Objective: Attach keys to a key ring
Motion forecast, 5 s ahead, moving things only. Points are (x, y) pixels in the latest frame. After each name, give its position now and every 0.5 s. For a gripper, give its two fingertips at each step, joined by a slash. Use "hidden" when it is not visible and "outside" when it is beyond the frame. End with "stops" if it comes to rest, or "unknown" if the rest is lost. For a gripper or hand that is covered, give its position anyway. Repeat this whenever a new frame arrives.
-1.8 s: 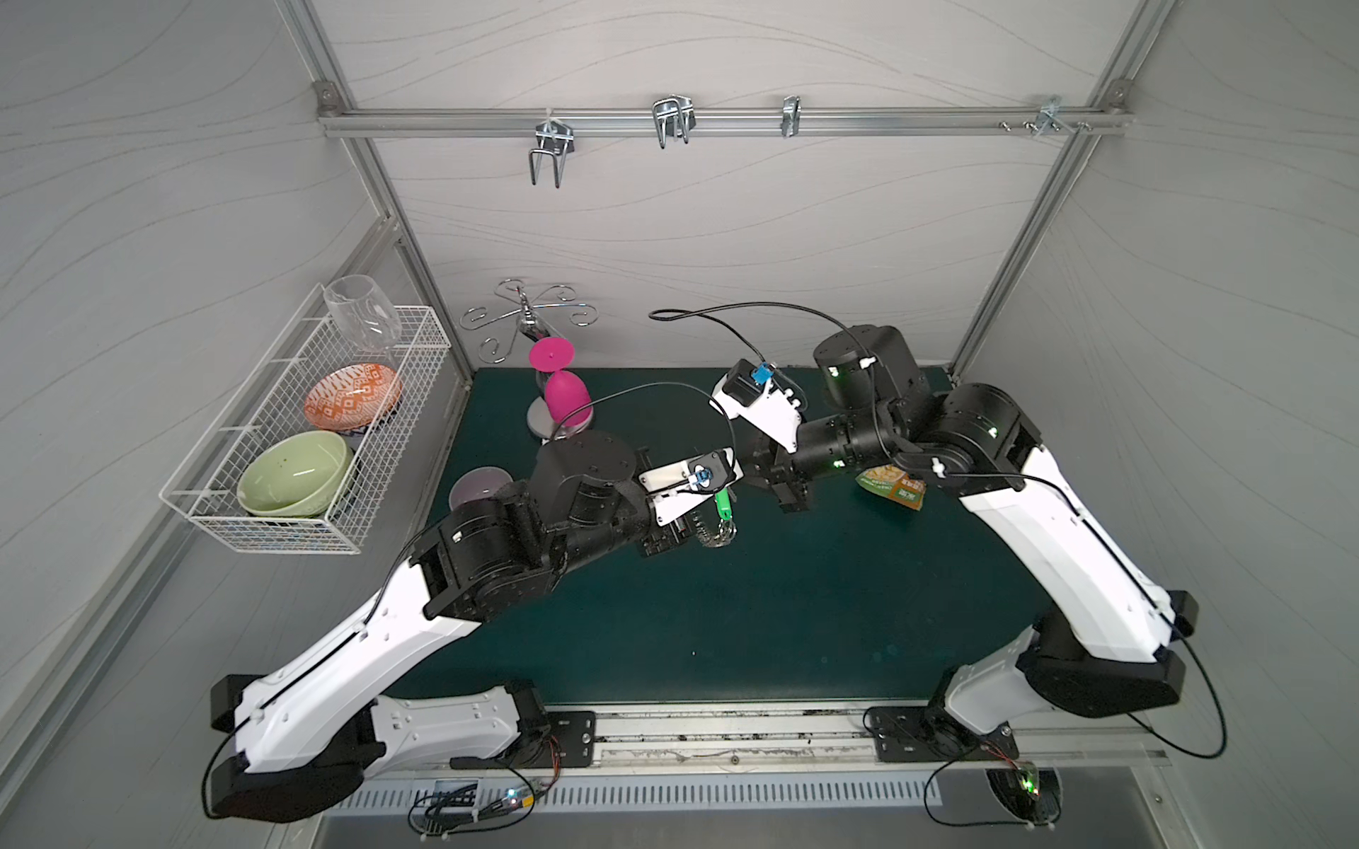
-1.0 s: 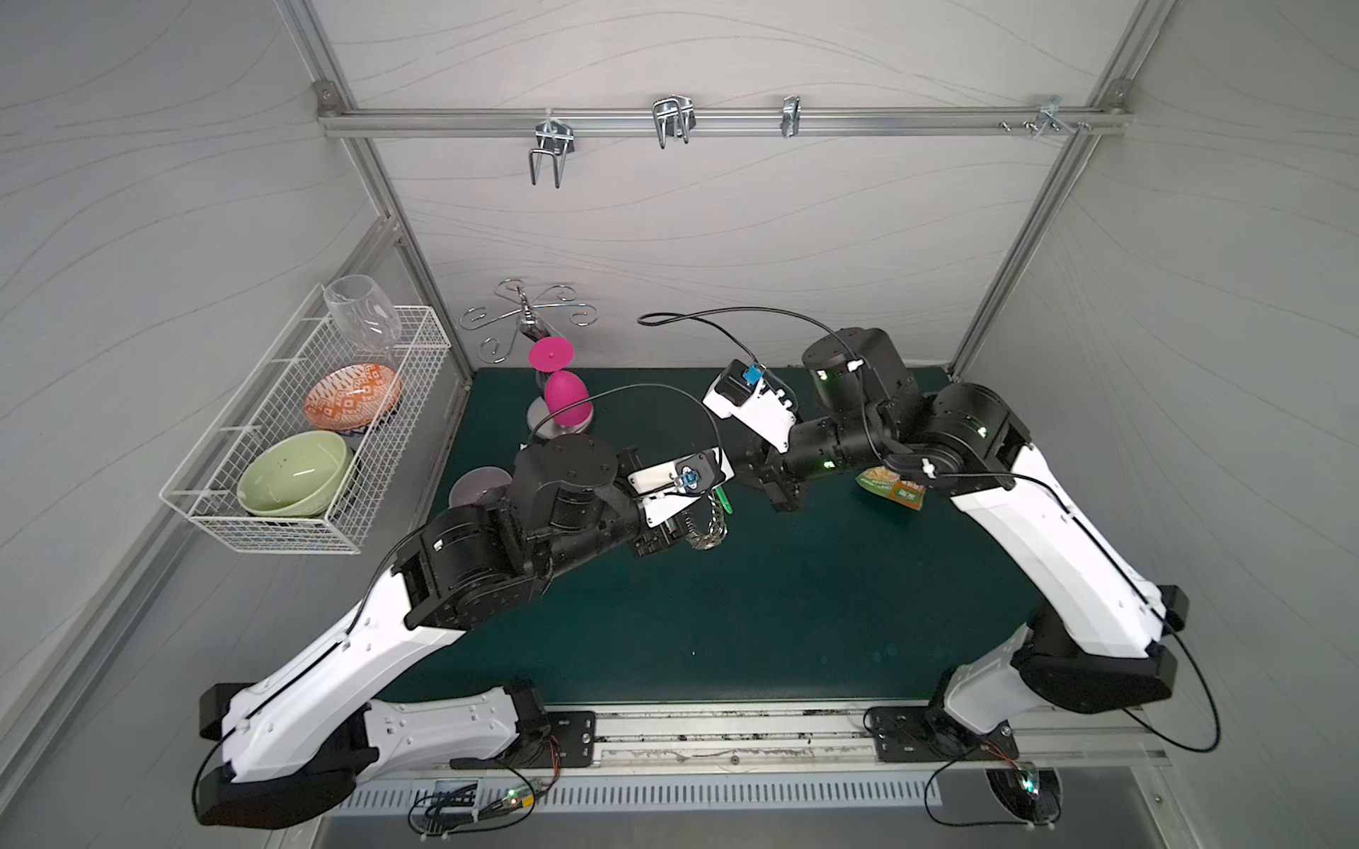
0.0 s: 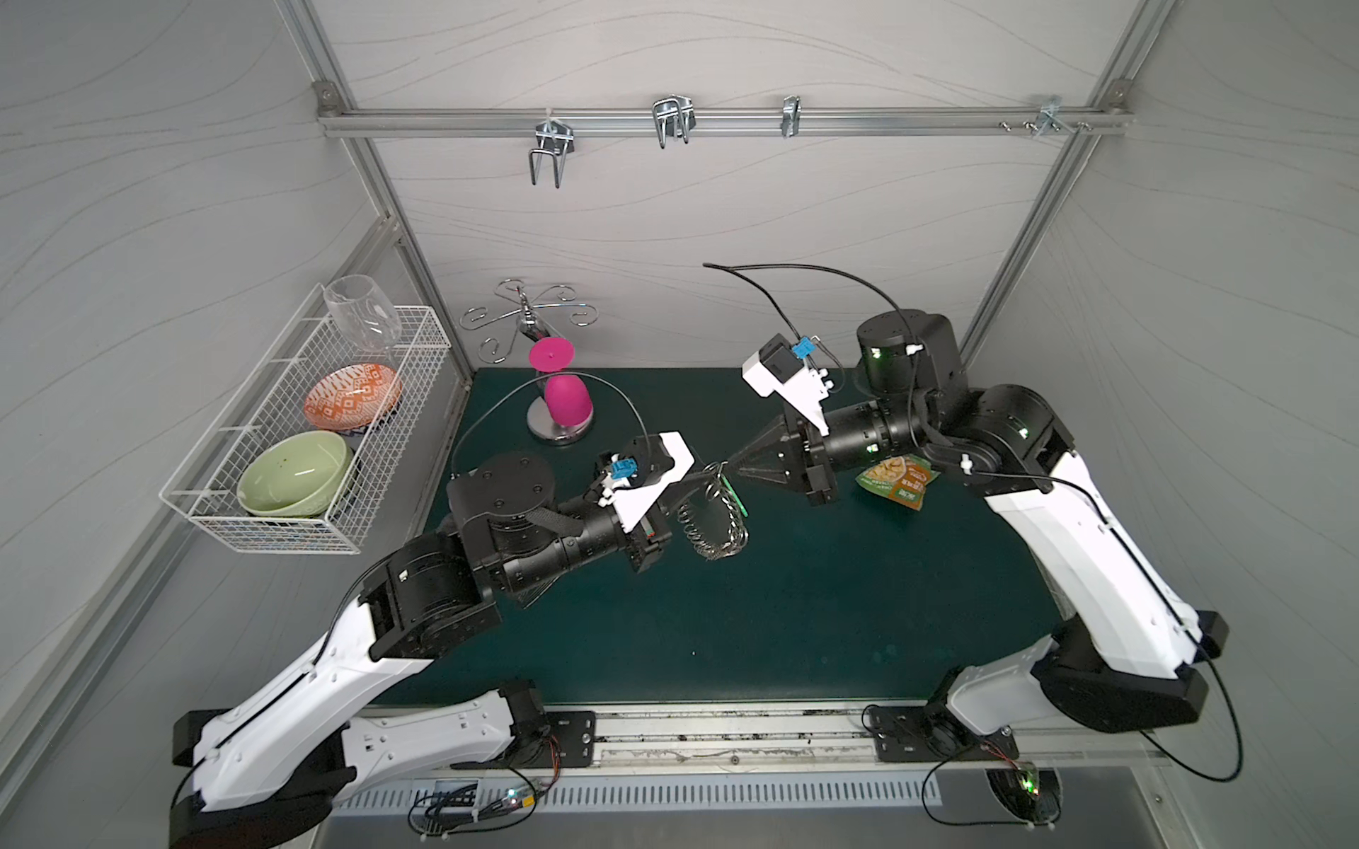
metal plate with key rings: (711, 516) (720, 522) (716, 522) (724, 526) (748, 531) (763, 534) (767, 535) (770, 533) stops
key with green tag: (733, 495) (739, 497) (733, 499) (738, 507) (758, 514) (777, 515) (782, 514) (785, 513) (792, 517) stops
left gripper: (711, 469)/(713, 475) (718, 471)/(720, 478) (716, 471)/(717, 478) (725, 477)/(725, 484) (744, 486)/(744, 492) (760, 486)/(760, 492) (769, 481)/(769, 487) (773, 478)/(773, 484) (778, 478)/(778, 484) (779, 479)/(779, 485) (759, 479)/(761, 489)
right gripper: (720, 465)/(722, 471) (726, 465)/(728, 471) (764, 439)/(763, 467) (773, 421)/(774, 453) (760, 436)/(768, 458) (761, 462)/(769, 481) (770, 468)/(774, 483) (778, 472)/(780, 484) stops

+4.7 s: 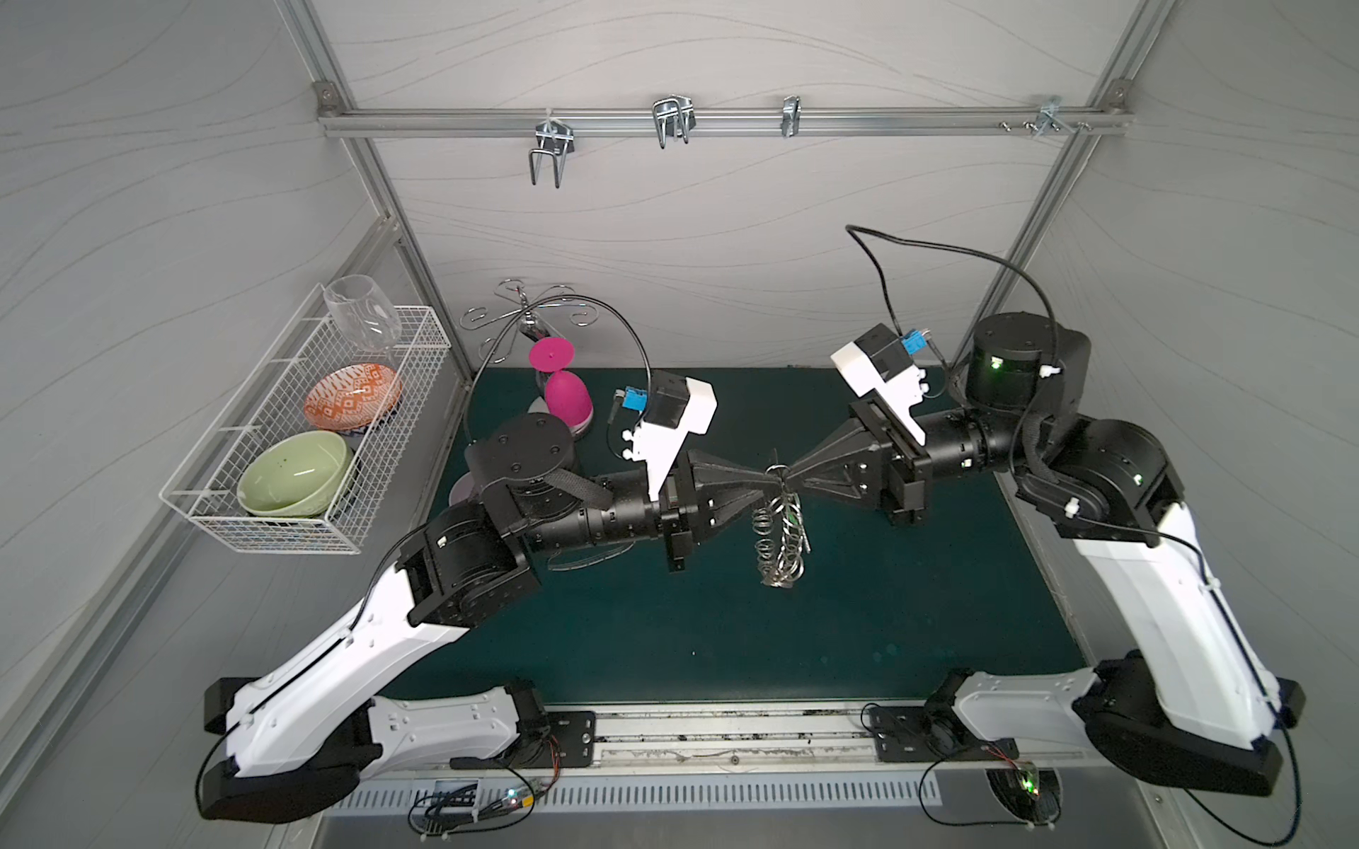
metal plate with key rings: (779, 535) (781, 538) (775, 560) (773, 590) (765, 604) (753, 607) (750, 605) (751, 605) (766, 591) (777, 590) (757, 592)
key with green tag: (798, 522) (800, 524) (798, 542) (790, 569) (786, 585) (784, 588) (782, 584) (781, 584) (791, 574) (797, 571) (785, 573)
left gripper: (779, 480)/(779, 486) (742, 478)/(746, 492) (733, 496)/(744, 518) (743, 522)/(754, 552) (759, 556)/(760, 566) (770, 558)/(768, 565) (769, 558)/(767, 565) (769, 558)/(767, 565) (747, 540)/(757, 577) (731, 526)/(746, 565) (749, 536)/(752, 550)
right gripper: (781, 473)/(784, 484) (786, 482)/(788, 491) (782, 506)/(784, 515) (771, 541)/(773, 550) (767, 553)/(769, 562) (767, 554)/(771, 562) (763, 552)/(767, 560) (764, 552)/(768, 560) (778, 543)/(781, 551) (786, 541)/(788, 550) (774, 541)/(776, 550)

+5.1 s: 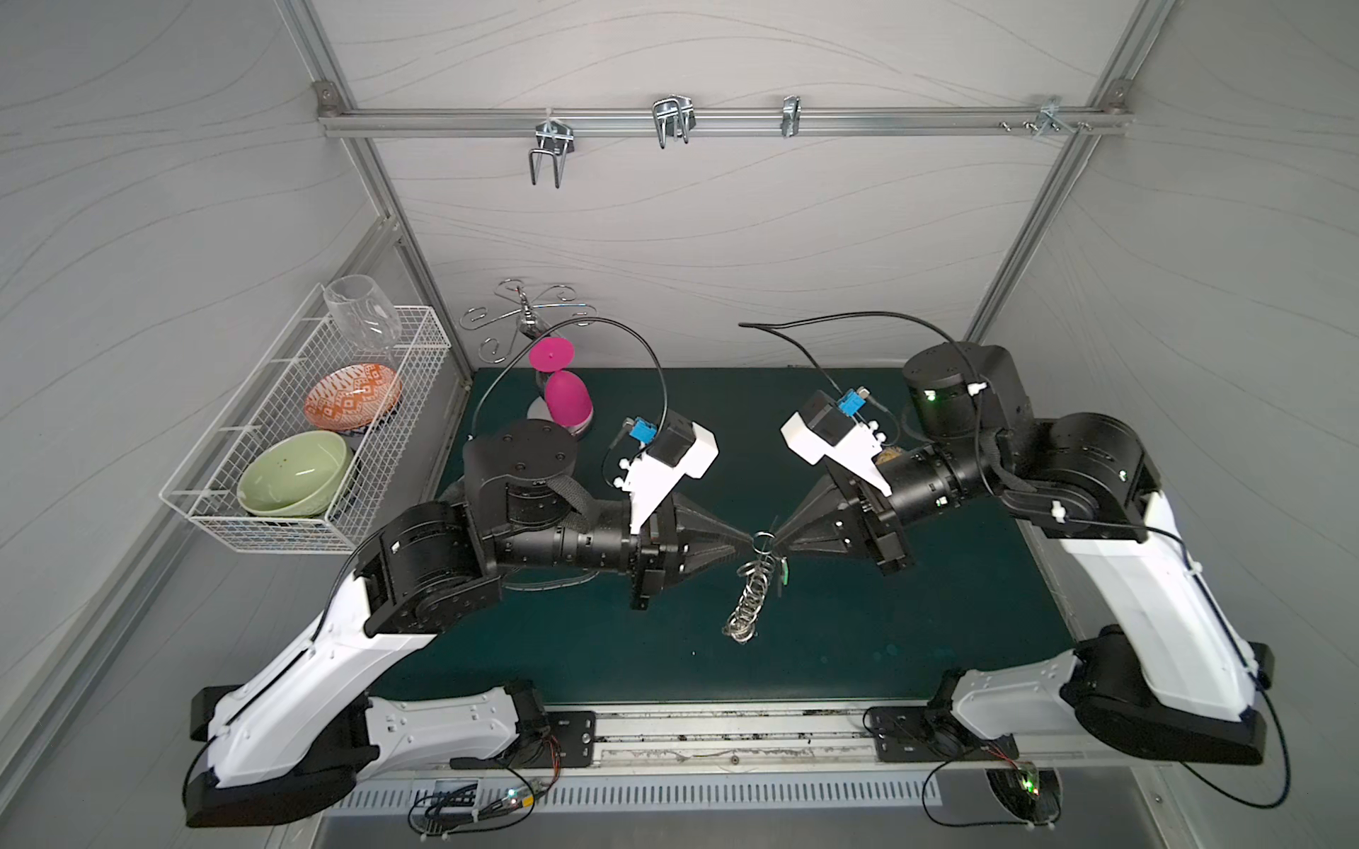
metal plate with key rings: (752, 592) (754, 594) (767, 599) (751, 600) (749, 603) (752, 598) (759, 581) (761, 575) (761, 571) (755, 562) (753, 559)
key with green tag: (781, 573) (784, 577) (784, 579) (782, 581) (781, 583) (780, 575) (776, 554) (777, 545) (776, 542) (772, 536) (770, 533)
left gripper: (754, 539)/(754, 545) (745, 529)/(758, 556) (769, 541)/(771, 556) (769, 543)/(769, 556) (770, 546)/(770, 556) (771, 540)/(771, 548) (771, 520)/(771, 526) (771, 511)/(771, 517) (772, 507)/(772, 514) (770, 498)/(770, 505) (767, 496)/(767, 502)
right gripper: (771, 541)/(773, 550) (775, 543)/(777, 556) (773, 545)/(777, 556) (769, 549)/(774, 558) (769, 551)/(773, 559) (776, 532)/(781, 551) (793, 483)/(801, 529) (797, 478)/(807, 514) (773, 487)/(781, 506) (774, 494)/(778, 511) (769, 500)/(771, 510)

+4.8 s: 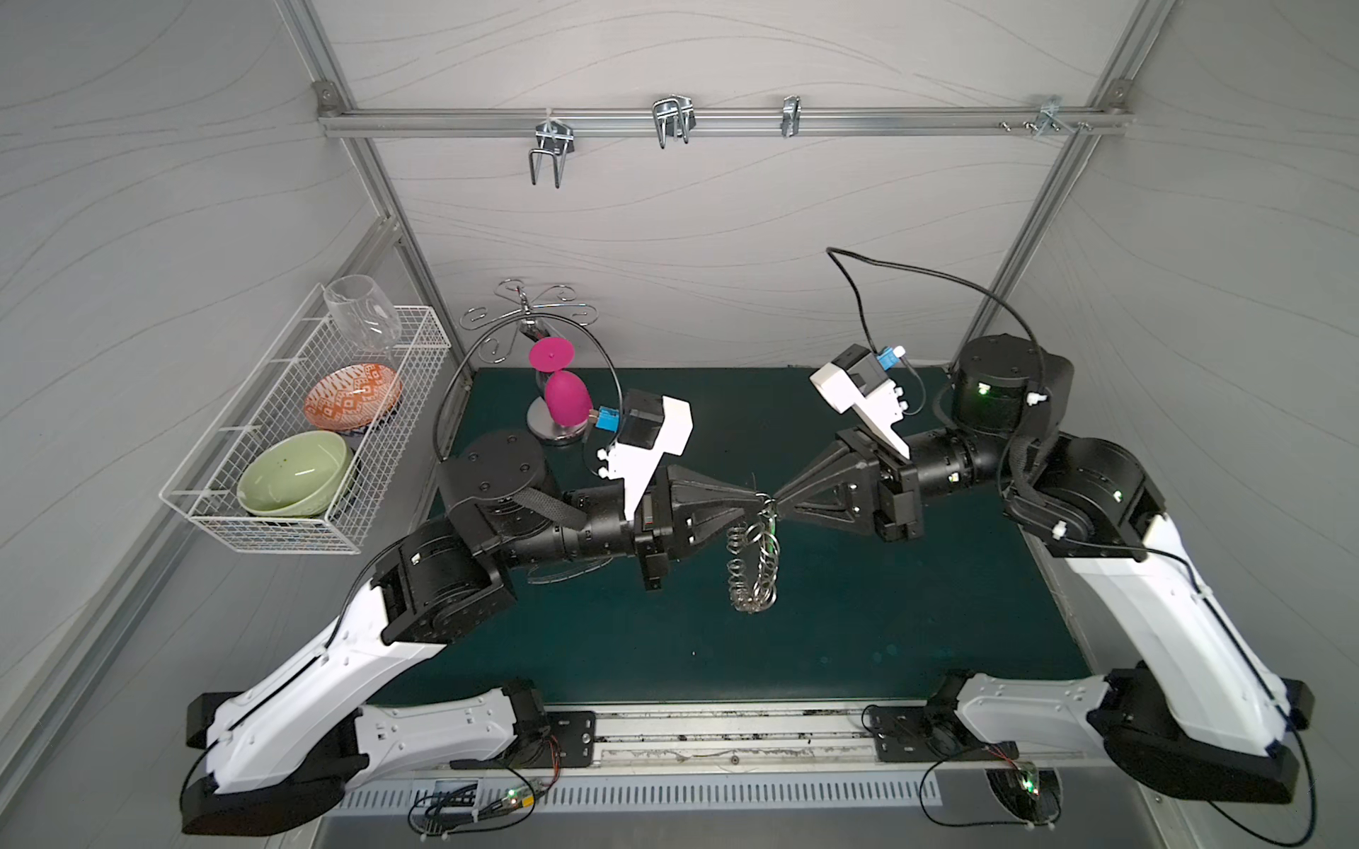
metal plate with key rings: (752, 560) (756, 558) (750, 562) (754, 562) (760, 553) (764, 537) (767, 540) (760, 542) (767, 534) (775, 526) (766, 548)
left gripper: (769, 497)/(769, 503) (764, 495)/(764, 501) (769, 495)/(769, 501) (771, 493)/(771, 500) (774, 486)/(774, 492) (774, 473)/(774, 480) (777, 473)/(777, 480) (773, 473)/(774, 482) (749, 472)/(756, 491) (726, 471)/(739, 501) (740, 485)/(755, 520)
right gripper: (771, 499)/(773, 509) (767, 503)/(769, 512) (760, 514)/(762, 522) (787, 482)/(793, 505) (792, 466)/(798, 494) (775, 472)/(779, 492) (775, 471)/(779, 488) (775, 478)/(780, 488) (788, 478)/(791, 487) (801, 478)/(803, 486) (797, 506)/(799, 516)

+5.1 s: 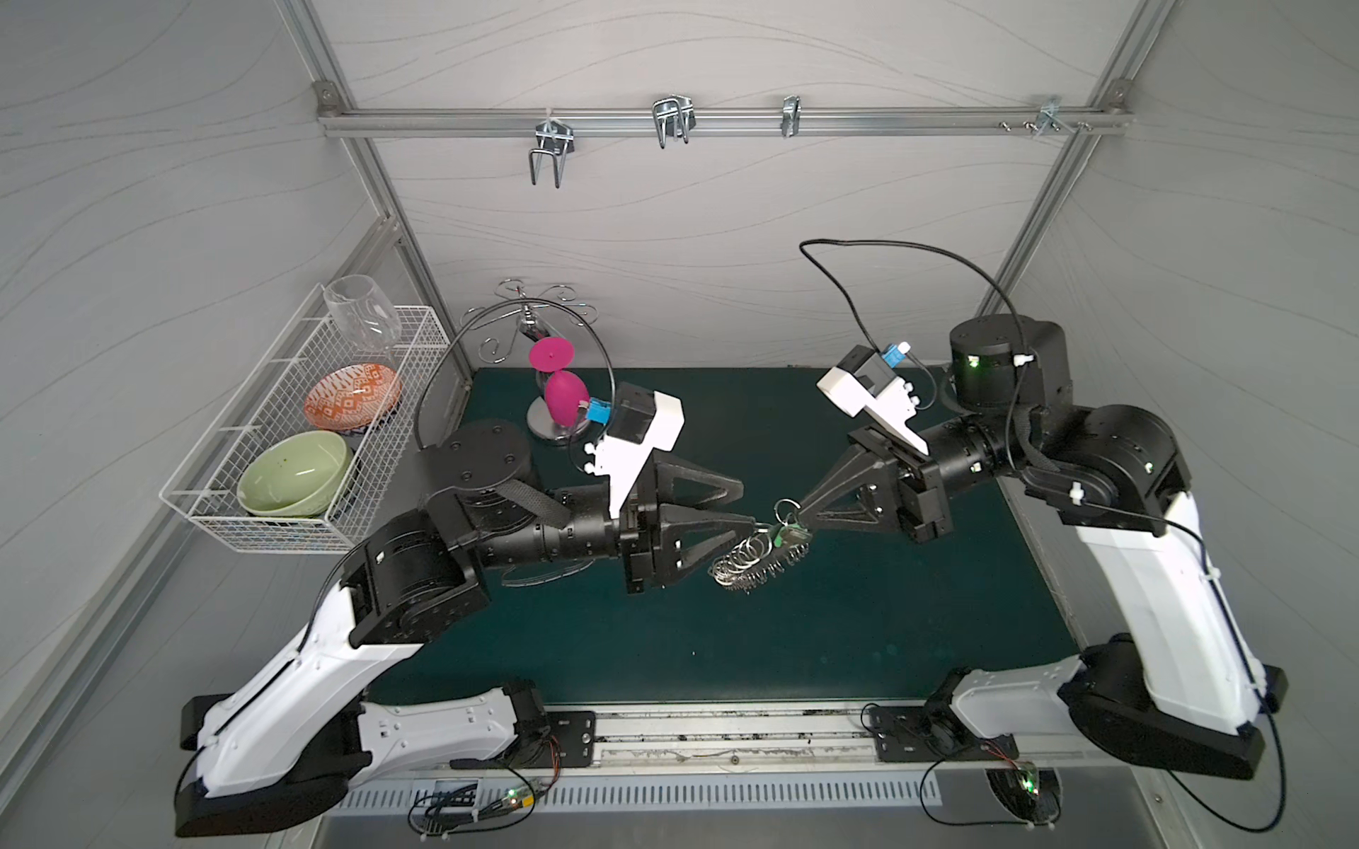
metal plate with key rings: (764, 552) (764, 586) (777, 590) (768, 588) (760, 587) (751, 590) (755, 572) (758, 549) (754, 535) stops
key with green tag: (786, 537) (784, 562) (786, 567) (779, 567) (773, 567) (768, 560) (770, 536) (771, 515) (767, 503) stops
left gripper: (743, 488)/(758, 524) (745, 492)/(756, 524) (771, 516)/(773, 539) (772, 521)/(773, 538) (773, 526)/(773, 537) (765, 522)/(765, 529) (760, 495)/(760, 501) (760, 472)/(760, 478) (760, 458)/(760, 465) stops
right gripper: (796, 512)/(798, 522) (790, 537)/(794, 545) (788, 539)/(792, 550) (782, 538)/(787, 549) (777, 537)/(781, 548) (770, 520)/(783, 551) (778, 484)/(791, 522) (790, 466)/(797, 502) (796, 465)/(801, 505) (788, 475)/(791, 506) (781, 485)/(782, 507)

